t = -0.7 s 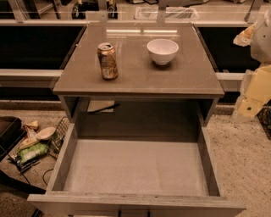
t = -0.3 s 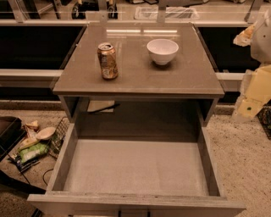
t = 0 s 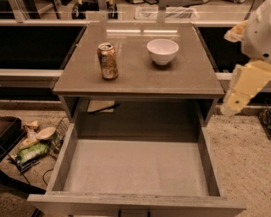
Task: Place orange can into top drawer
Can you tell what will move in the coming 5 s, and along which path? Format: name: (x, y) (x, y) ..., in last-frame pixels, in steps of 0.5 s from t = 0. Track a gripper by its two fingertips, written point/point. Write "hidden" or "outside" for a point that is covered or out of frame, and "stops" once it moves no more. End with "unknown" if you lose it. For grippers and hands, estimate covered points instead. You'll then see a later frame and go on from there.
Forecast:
orange can: (108, 61) (108, 61) (108, 61) (108, 61) (108, 61) (108, 61) (108, 61) (106, 60) (99, 58) (97, 56) (106, 66)
robot gripper with yellow fingers: (226, 111)/(226, 37) (189, 98)/(199, 38) (159, 83)/(177, 32) (141, 73)/(162, 26) (138, 72)/(158, 27) (125, 70)/(146, 32) (112, 70)/(129, 39) (100, 68)/(115, 44) (90, 62)/(104, 43) (85, 57)/(99, 40) (94, 68)/(108, 48)

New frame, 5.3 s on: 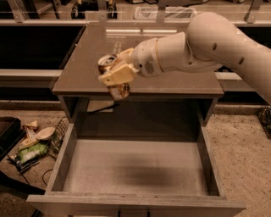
orange can: (114, 77) (125, 109) (134, 135) (138, 135) (138, 133) (138, 133) (138, 131) stops
robot gripper with yellow fingers: (101, 79)/(115, 57) (113, 112)/(128, 90) (124, 139)/(134, 118) (128, 141)/(136, 120) (129, 139)/(137, 119) (128, 138)/(136, 117) (127, 138)/(136, 114) (133, 150)/(144, 112) (139, 161)/(152, 111) (157, 168)/(172, 109) (166, 154)/(185, 82)

